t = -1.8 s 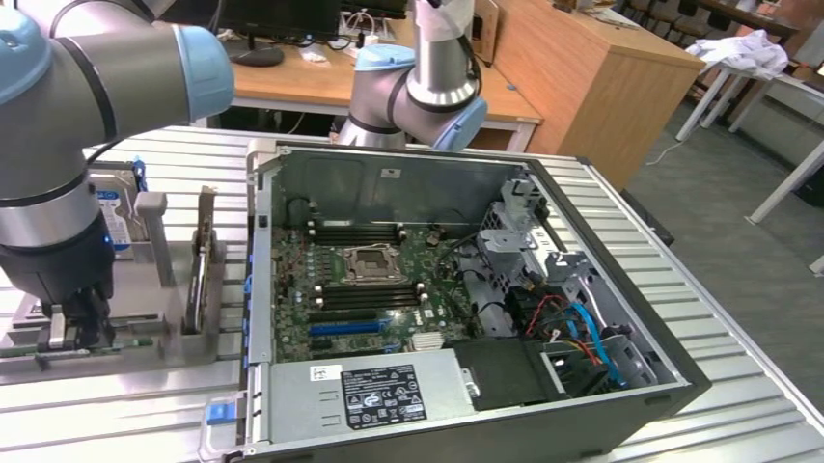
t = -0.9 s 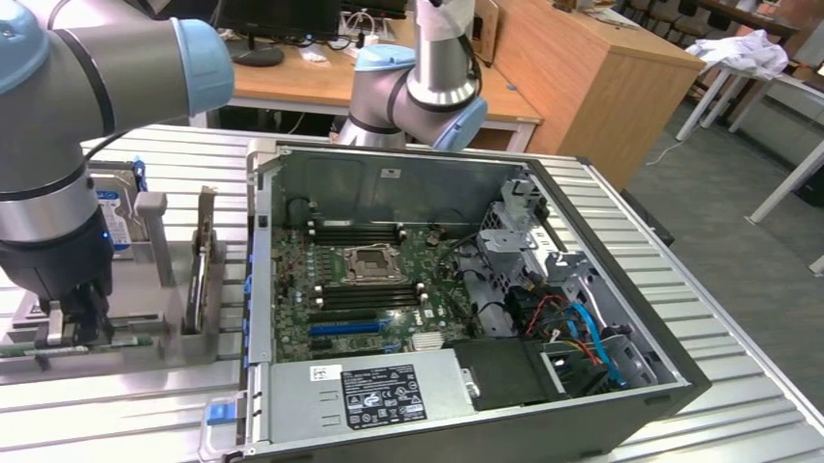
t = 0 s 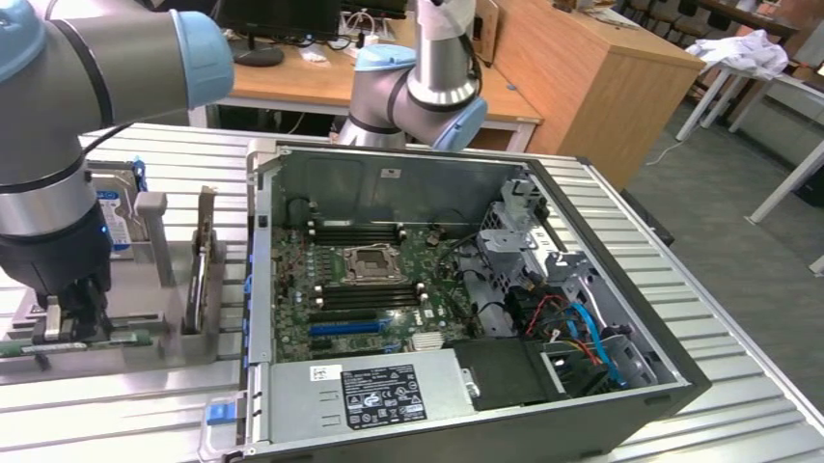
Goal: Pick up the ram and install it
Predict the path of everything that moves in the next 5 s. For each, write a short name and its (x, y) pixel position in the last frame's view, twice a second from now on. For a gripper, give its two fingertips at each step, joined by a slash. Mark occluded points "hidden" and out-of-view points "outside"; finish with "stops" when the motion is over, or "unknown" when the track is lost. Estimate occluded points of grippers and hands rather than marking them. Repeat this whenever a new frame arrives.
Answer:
green RAM stick: (73, 343) (72, 342) (72, 340) (71, 338) (70, 337) (70, 335) (70, 333) stops
gripper: (99, 335)/(99, 336) (98, 332)/(98, 333) (97, 330)/(97, 331) (97, 328)/(96, 329) (96, 326)/(95, 327) (95, 324)/(95, 325) (95, 324)/(95, 325) (94, 321)/(94, 322) stops

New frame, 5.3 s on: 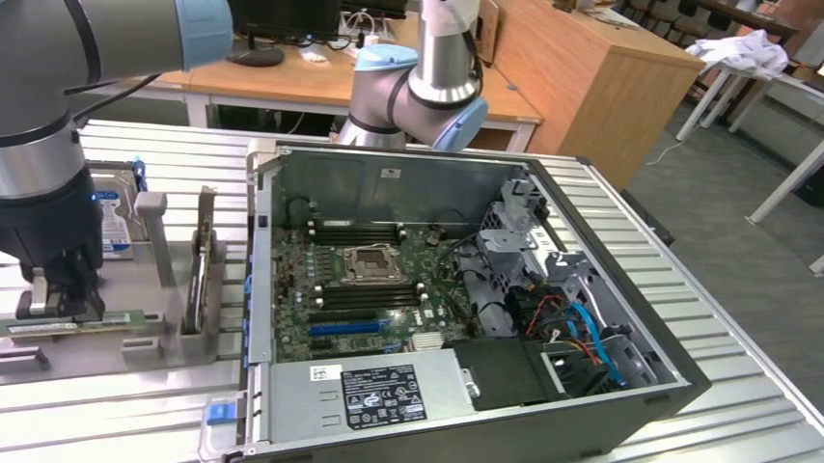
green RAM stick: (67, 325) (66, 324) (66, 323) (66, 320) (65, 318) (64, 317) (63, 314) (62, 311) (61, 308) (61, 304) (60, 299)
gripper: (91, 315)/(91, 316) (91, 313)/(90, 314) (90, 312)/(90, 313) (89, 309)/(89, 311) (89, 308)/(88, 309) (88, 305)/(88, 307) (87, 303)/(87, 304) (87, 301)/(86, 302) (86, 299)/(85, 300) (84, 294)/(84, 295) (83, 291)/(83, 292)

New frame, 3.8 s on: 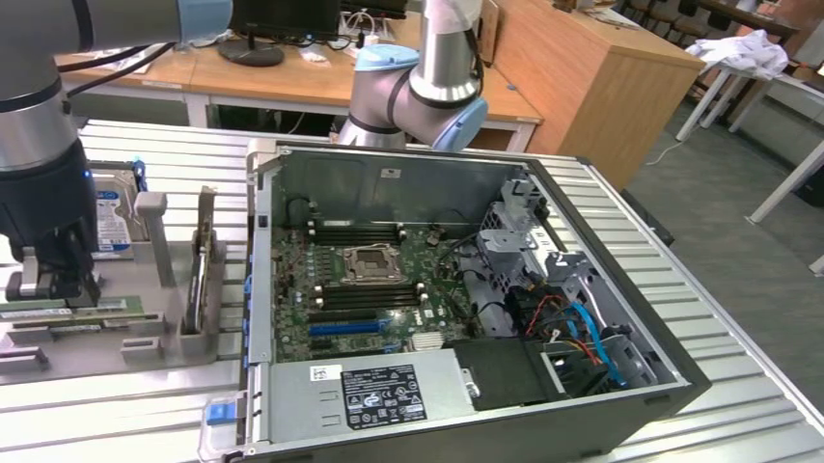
green RAM stick: (62, 310) (61, 306) (60, 301) (59, 297) (58, 292) (57, 288) (56, 283) (55, 278) (54, 273) (53, 268) (53, 264)
gripper: (86, 300)/(86, 301) (85, 296)/(84, 297) (83, 292)/(83, 293) (82, 288)/(82, 289) (81, 283)/(80, 285) (80, 280)/(79, 281) (78, 276)/(78, 277) (77, 271)/(77, 272) (75, 265)/(75, 266) (74, 259)/(73, 260) (71, 253)/(71, 254)

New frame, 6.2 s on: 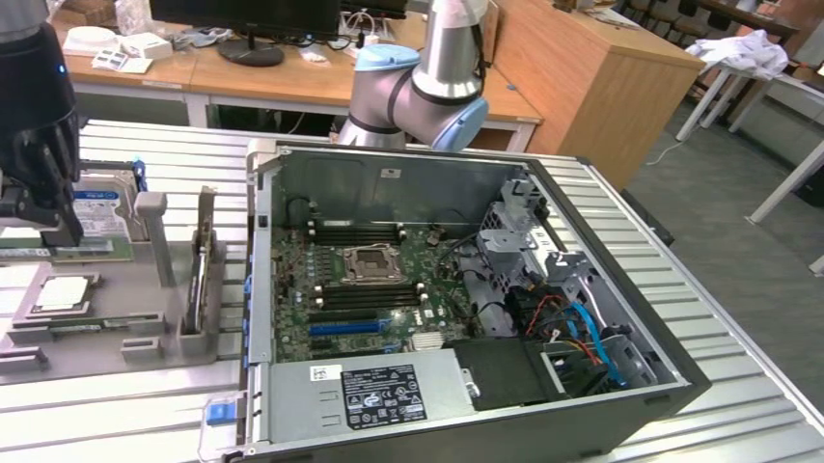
green RAM stick: (50, 250) (49, 245) (49, 240) (48, 234) (47, 229) (46, 224) (45, 219) (44, 213) (43, 208) stops
gripper: (68, 239)/(67, 240) (67, 234)/(66, 235) (66, 229)/(65, 230) (65, 223)/(64, 225) (64, 217)/(64, 218) (63, 212)/(63, 213) (63, 207)/(62, 209) (62, 202)/(62, 203) (61, 197)/(61, 198) stops

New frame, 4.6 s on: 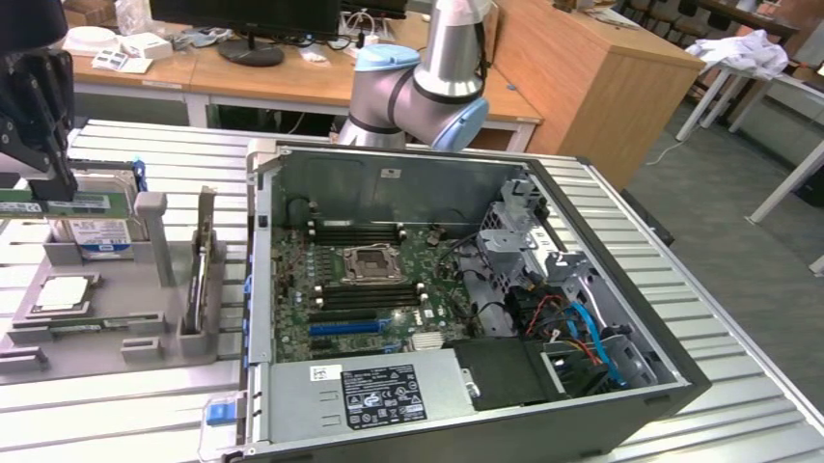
green RAM stick: (43, 205) (43, 205) (45, 205) (49, 205) (58, 205) (71, 205) (83, 205) (97, 205) (116, 205) (135, 205) (154, 206)
gripper: (61, 193)/(60, 194) (61, 193)/(60, 194) (61, 193)/(60, 194) (70, 193)/(69, 194) (85, 193)/(84, 195) (101, 194)/(101, 195) (118, 194)/(118, 196) (134, 195)/(134, 196) (153, 196)/(153, 197) (172, 196)/(172, 197) (190, 197)/(190, 198)

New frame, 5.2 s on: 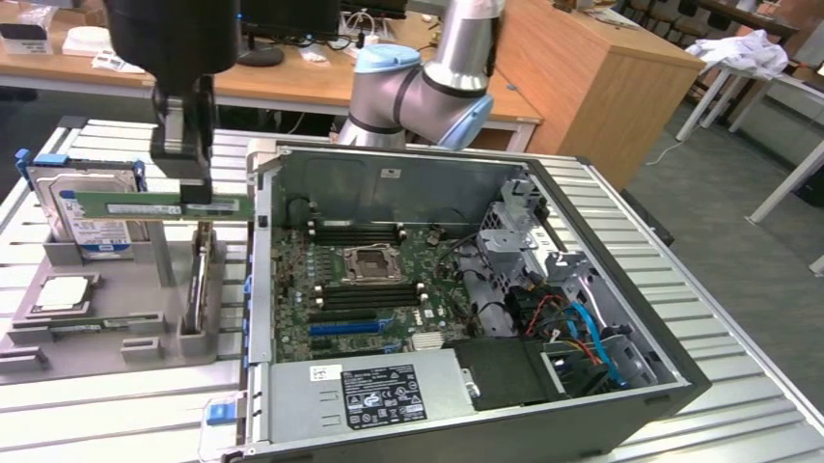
green RAM stick: (165, 206) (175, 206) (187, 207) (200, 207) (213, 207) (227, 207) (241, 207) (255, 207) (270, 207) (286, 208) (297, 208)
gripper: (196, 197)/(196, 198) (208, 197)/(207, 198) (218, 197)/(217, 198) (232, 198)/(232, 199) (244, 198)/(244, 199) (255, 198)/(255, 199) (268, 199)/(268, 200) (284, 199)/(284, 200) (296, 199)/(296, 200) (312, 200)/(313, 201) (329, 200)/(329, 201)

